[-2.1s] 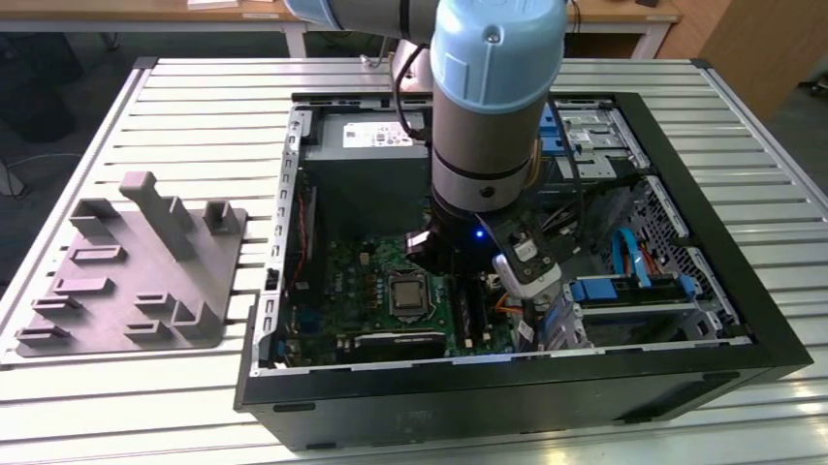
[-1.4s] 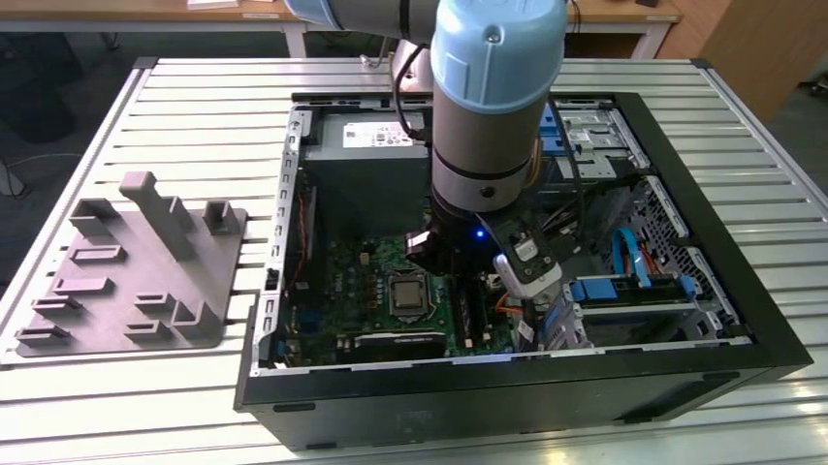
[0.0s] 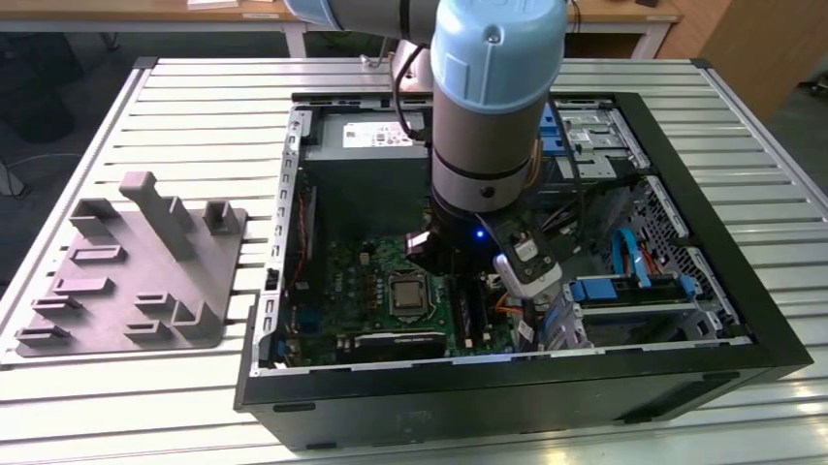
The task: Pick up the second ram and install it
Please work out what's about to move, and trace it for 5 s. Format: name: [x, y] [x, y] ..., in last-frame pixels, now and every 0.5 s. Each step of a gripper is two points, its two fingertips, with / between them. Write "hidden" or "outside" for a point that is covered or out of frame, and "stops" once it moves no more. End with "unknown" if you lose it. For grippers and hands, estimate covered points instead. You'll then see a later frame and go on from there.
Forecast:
gripper: [468, 285]/[465, 285] [468, 286]/[465, 286] [468, 288]/[465, 288] [468, 288]/[465, 288] [468, 287]/[465, 288] [471, 286]/[462, 287] [474, 277]/[464, 277] [472, 265]/[469, 266] stops

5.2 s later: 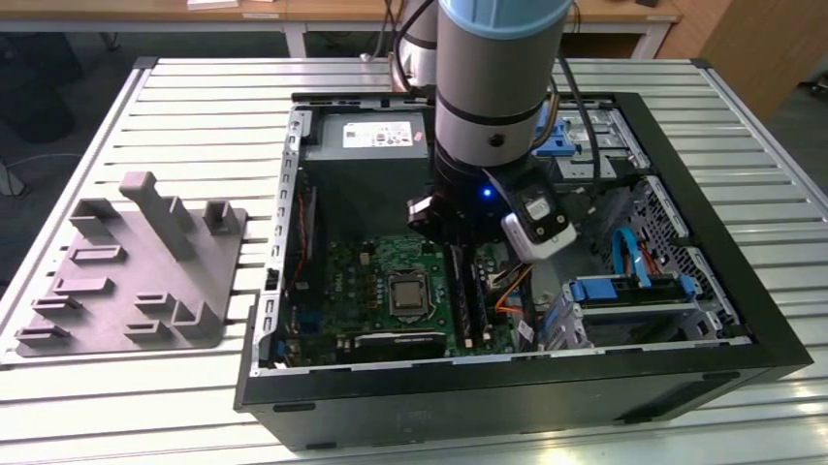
gripper: [470, 260]/[470, 260] [469, 259]/[469, 259] [468, 258]/[468, 258] [465, 254]/[465, 254] [463, 251]/[463, 251] [461, 247]/[461, 247] stops

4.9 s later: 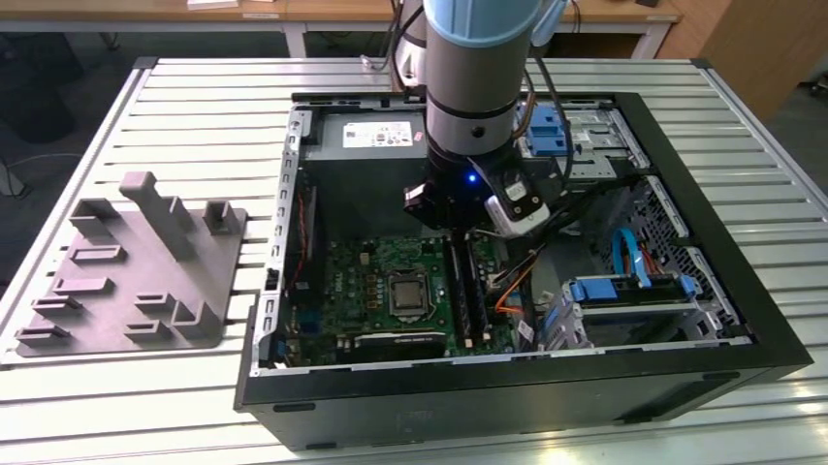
gripper: [461, 242]/[461, 242] [461, 245]/[461, 245] [462, 250]/[462, 250] [463, 254]/[463, 254] [463, 257]/[463, 257] [463, 258]/[463, 258] [464, 259]/[463, 259] stops

